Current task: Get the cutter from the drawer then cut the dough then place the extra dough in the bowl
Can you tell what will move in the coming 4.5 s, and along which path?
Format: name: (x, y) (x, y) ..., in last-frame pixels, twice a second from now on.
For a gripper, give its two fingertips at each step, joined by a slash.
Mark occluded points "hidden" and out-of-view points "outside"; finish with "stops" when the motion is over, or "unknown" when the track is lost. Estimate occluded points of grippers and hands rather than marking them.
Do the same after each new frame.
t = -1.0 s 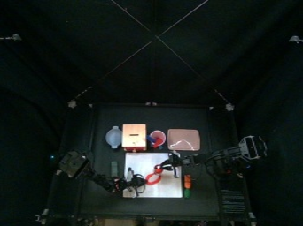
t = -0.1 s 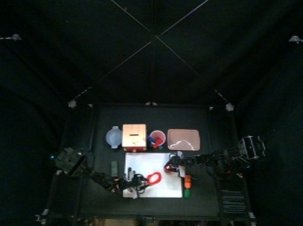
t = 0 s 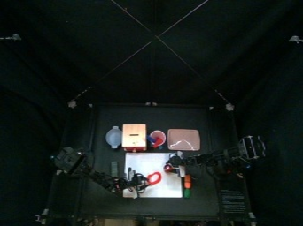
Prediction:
red dough ring: (154, 178) (154, 178) (154, 178) (154, 178) (154, 178) (154, 178) (151, 173) (141, 160) (128, 147) (118, 138)
robot's left gripper: (147, 178)/(148, 187) (147, 176)/(149, 186) (151, 168)/(153, 177) (155, 168)/(156, 178) (155, 167)/(156, 177) (156, 170)/(156, 176) (154, 166)/(154, 172) (138, 154)/(139, 161) (121, 141)/(123, 147) (112, 134)/(115, 139)

